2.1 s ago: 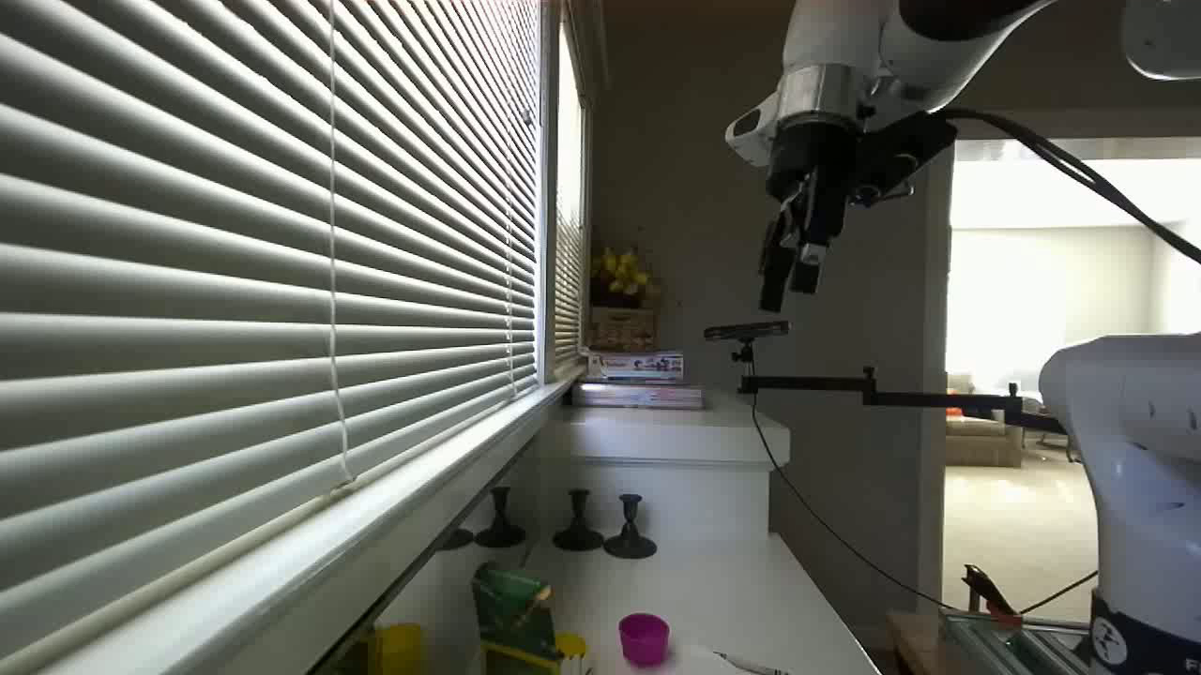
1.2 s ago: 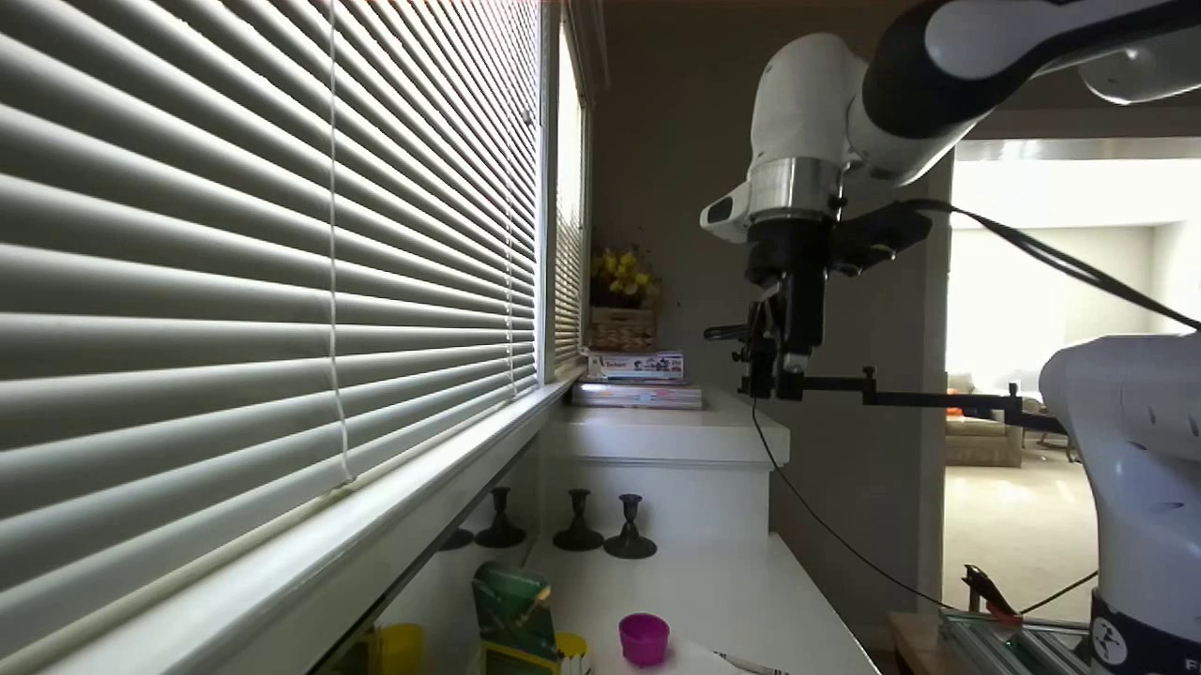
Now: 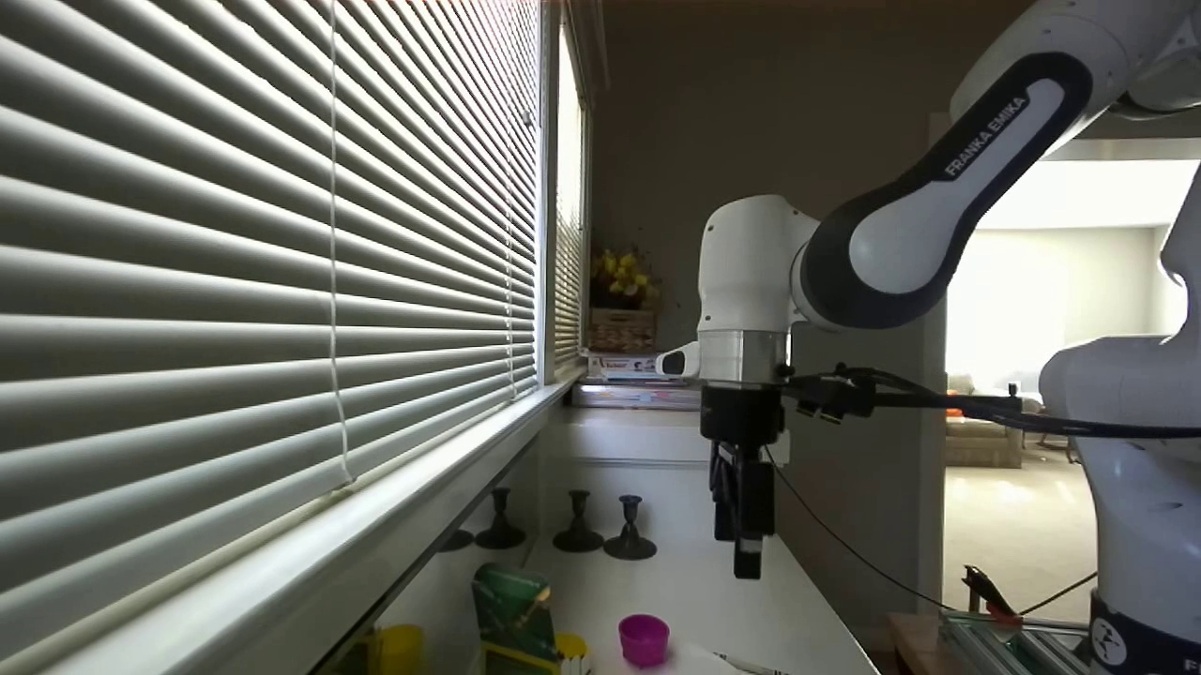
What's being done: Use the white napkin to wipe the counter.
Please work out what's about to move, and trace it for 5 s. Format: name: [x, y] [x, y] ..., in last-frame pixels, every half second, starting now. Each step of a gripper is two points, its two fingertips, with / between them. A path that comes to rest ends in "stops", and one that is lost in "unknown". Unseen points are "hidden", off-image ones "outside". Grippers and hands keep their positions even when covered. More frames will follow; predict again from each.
gripper: [725, 539]/[744, 574] [723, 599]/[742, 645] [728, 650]/outside outside outside outside outside outside outside outside outside

